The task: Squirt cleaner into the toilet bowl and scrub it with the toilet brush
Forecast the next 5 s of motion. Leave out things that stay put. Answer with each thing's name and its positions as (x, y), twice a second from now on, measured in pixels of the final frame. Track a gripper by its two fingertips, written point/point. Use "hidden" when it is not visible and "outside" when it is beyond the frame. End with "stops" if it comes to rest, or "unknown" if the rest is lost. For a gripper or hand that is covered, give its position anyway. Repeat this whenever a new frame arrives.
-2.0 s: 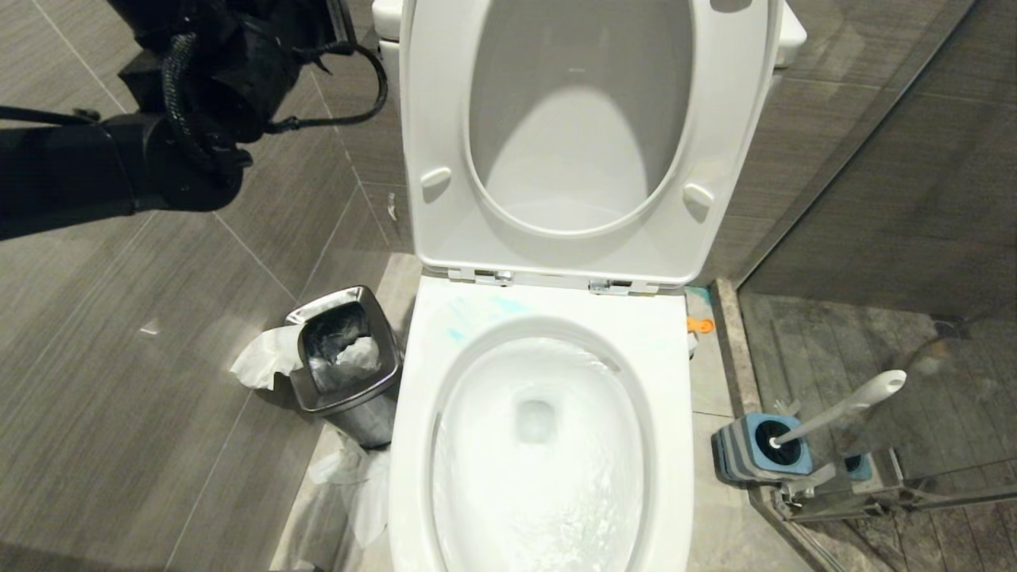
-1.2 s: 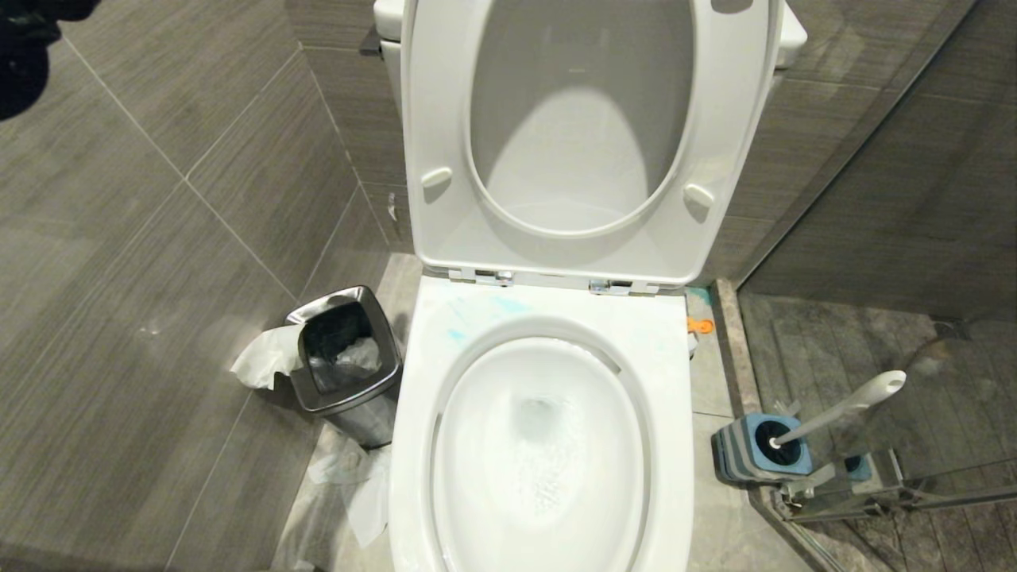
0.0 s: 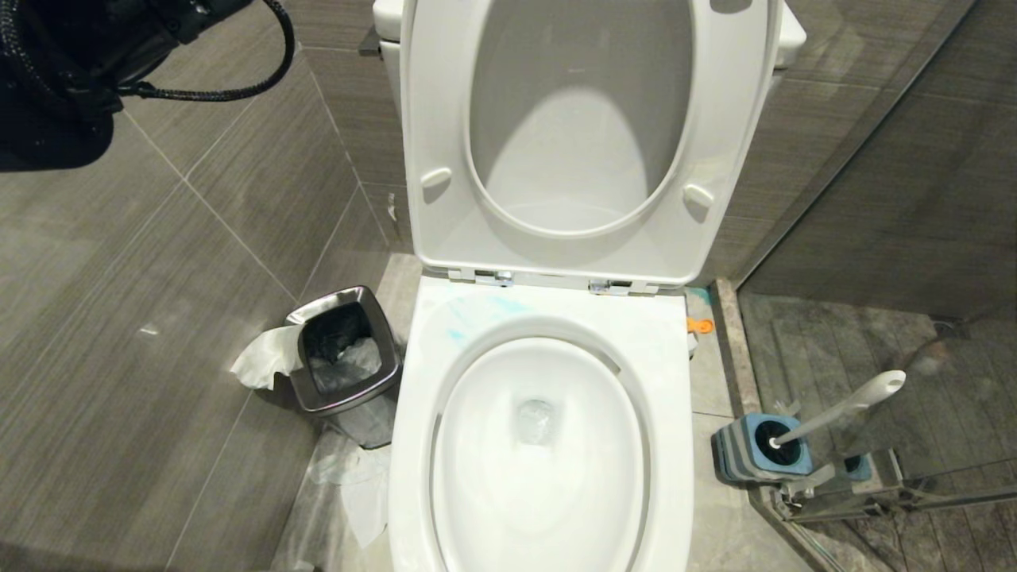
white toilet seat ring: (582, 114) (582, 114) (582, 114) (586, 115) (599, 118) (612, 120) (615, 137) (611, 183) (605, 270) (599, 338) (594, 381)
robot's left gripper: outside outside outside (418, 30)/(419, 31) (433, 79)/(435, 80) (456, 116)/(457, 116) (396, 12)/(398, 12) outside outside outside (422, 4)/(424, 4)

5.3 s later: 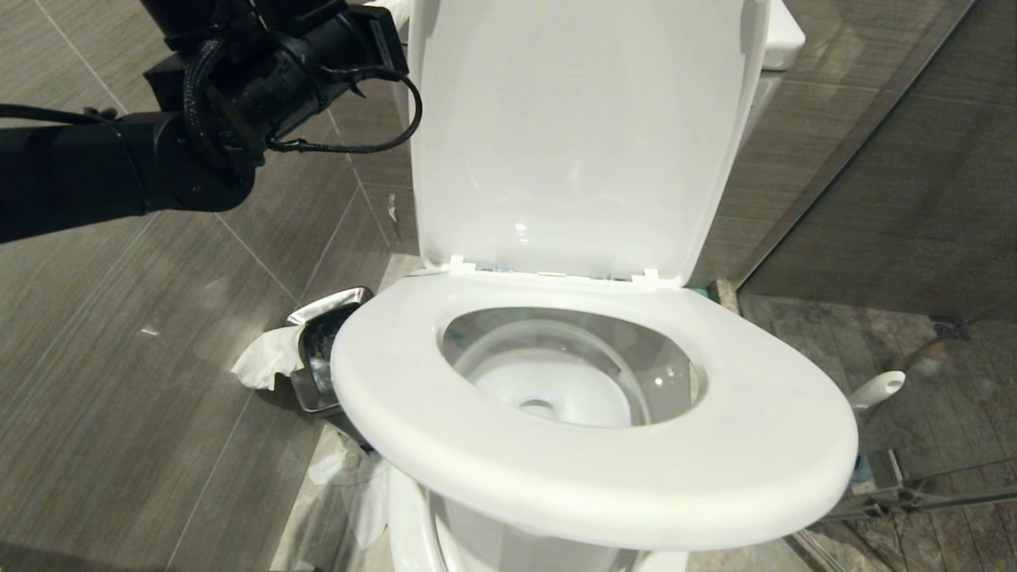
white toilet seat ring: (591, 410) (587, 431) (583, 444) (579, 453) (574, 457) (571, 459) (563, 446) (558, 442) (557, 444) stops
white toilet lid: (582, 111) (597, 111) (604, 113) (608, 117) (610, 123) (610, 132) (590, 181) (577, 215) (573, 232) (569, 249) (566, 304)
robot's left gripper: (416, 4)/(417, 4) (467, 30)/(469, 30) (423, 66)/(425, 66) (279, 30)/(280, 29) (210, 105)/(212, 105) (171, 130)/(173, 131) (175, 136)/(177, 136) (183, 140)/(185, 141) (205, 153)/(208, 153) (360, 118)/(362, 118) (447, 197)/(449, 198)

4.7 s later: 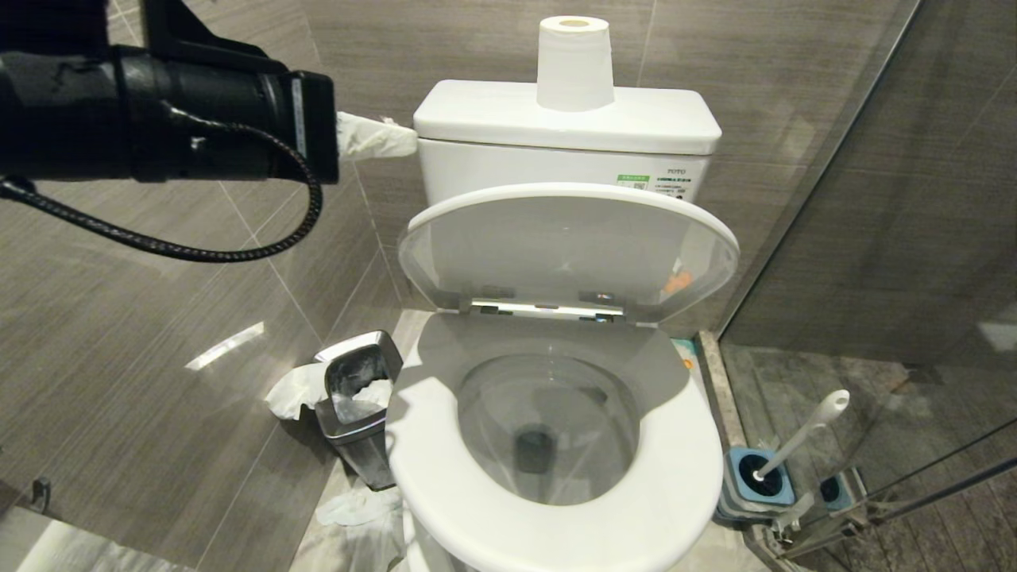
white toilet lid: (567, 254) (565, 329) (563, 404) (556, 428) (549, 445) stops
robot's left gripper: (408, 140)/(410, 140) (448, 245)/(450, 246) (430, 381)/(432, 382) (430, 438)/(431, 439) (433, 472)/(435, 473) (445, 478)/(446, 479) (453, 484)/(455, 485) (448, 422)/(449, 423) (396, 254)/(398, 254) (266, 60)/(268, 60) (110, 20)/(113, 20)

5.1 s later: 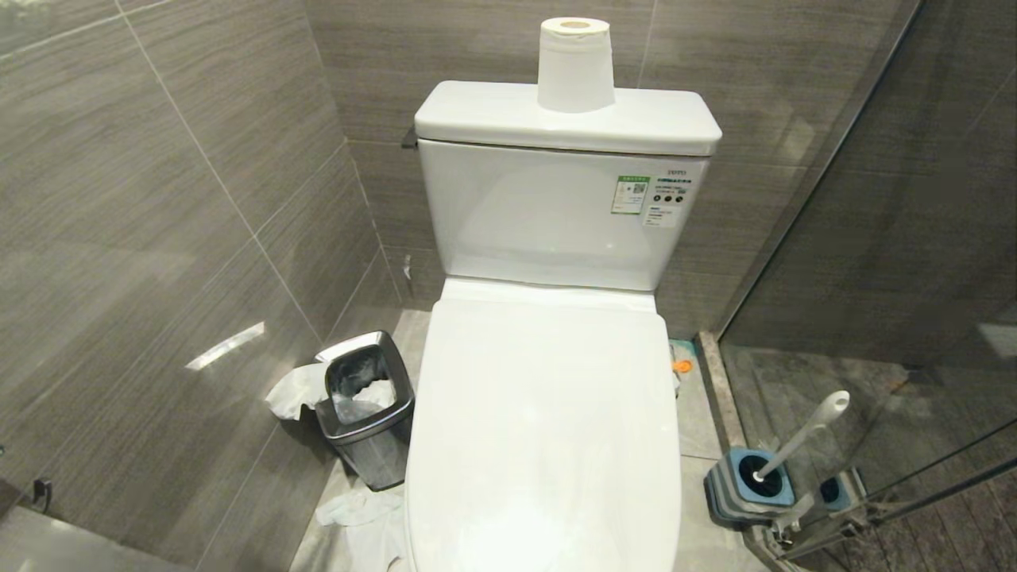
robot's left gripper: (49, 12)/(52, 12) outside outside outside outside outside outside stops

